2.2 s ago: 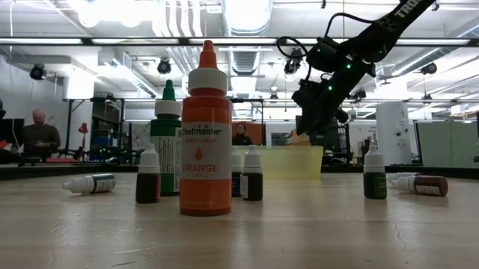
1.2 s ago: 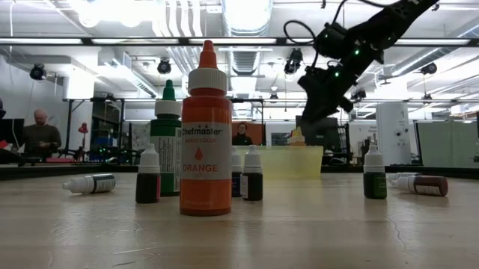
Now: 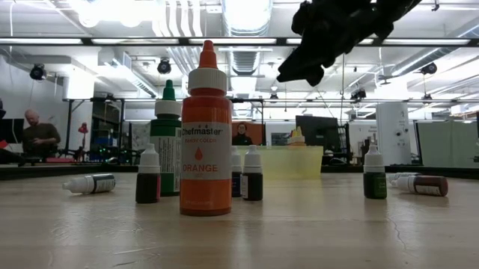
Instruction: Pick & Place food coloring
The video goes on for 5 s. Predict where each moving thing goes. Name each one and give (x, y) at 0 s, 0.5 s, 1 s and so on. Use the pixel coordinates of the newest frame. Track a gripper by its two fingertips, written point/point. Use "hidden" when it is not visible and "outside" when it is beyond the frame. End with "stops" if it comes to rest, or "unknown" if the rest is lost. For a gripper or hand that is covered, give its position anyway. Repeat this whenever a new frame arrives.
robot's right gripper: (278, 72)/(277, 79) (251, 54)/(248, 63) (229, 42)/(227, 54) (287, 82)/(286, 92) (328, 104)/(329, 112) (354, 134)/(359, 140) (363, 151)/(367, 155) (359, 152)/(363, 156) (311, 118)/(317, 122) (307, 117)/(313, 119) (301, 103)/(306, 105)

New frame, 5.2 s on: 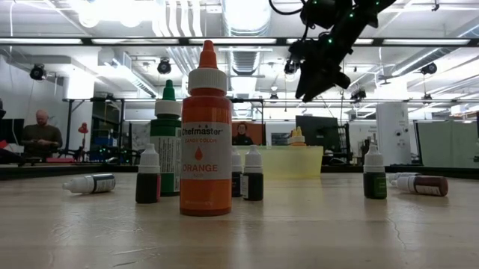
robot's right gripper: (296, 98)/(302, 101) (299, 109)/(309, 114) (293, 122)/(303, 125) (290, 131)/(299, 133) (292, 136)/(298, 137) (294, 137)/(296, 138) (296, 138)/(296, 138) (298, 130)/(298, 130) (325, 129)/(325, 129) (373, 126)/(375, 129) (390, 145)/(398, 151)

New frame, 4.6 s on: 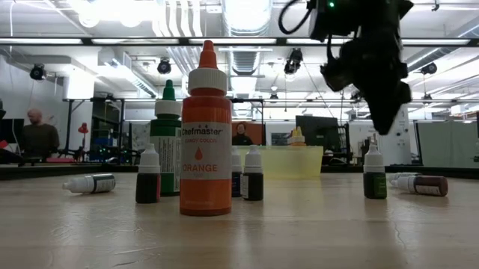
small dark green bottle with white cap: (403, 180) (403, 180) (403, 180) (403, 180) (403, 180) (403, 180) (403, 180) (403, 180) (403, 180) (391, 171) (327, 126)
robot's right gripper: (380, 130)/(383, 134) (389, 150)/(397, 155) (388, 166)/(399, 167) (381, 172)/(396, 174) (381, 179)/(395, 180) (388, 176)/(399, 177) (402, 176)/(409, 177) (410, 178)/(415, 178) (416, 181)/(420, 181) (417, 180)/(418, 180) (335, 120)/(336, 122)

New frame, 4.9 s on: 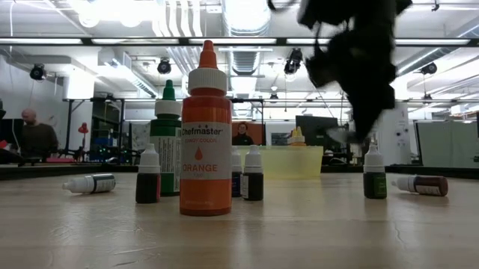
small dark green bottle with white cap: (345, 136) (254, 84) (222, 60) (214, 33) (212, 16) (211, 7) hidden hidden hidden hidden hidden
robot's right gripper: (358, 137)/(359, 139) (260, 85)/(261, 87) (230, 63)/(231, 65) (223, 37)/(224, 39) (221, 23)/(222, 25) (218, 6)/(219, 8) outside outside stops

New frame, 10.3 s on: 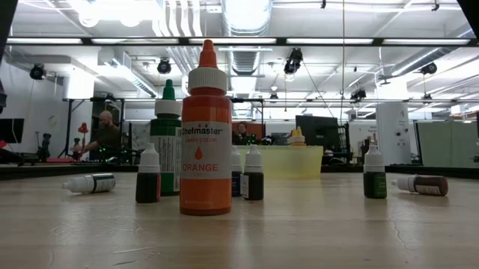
small dark green bottle with white cap: hidden hidden hidden hidden hidden hidden hidden hidden hidden (230, 18) (234, 41)
robot's left gripper: outside outside outside outside outside outside outside outside outside (226, 11)/(226, 9) (237, 61)/(237, 60)

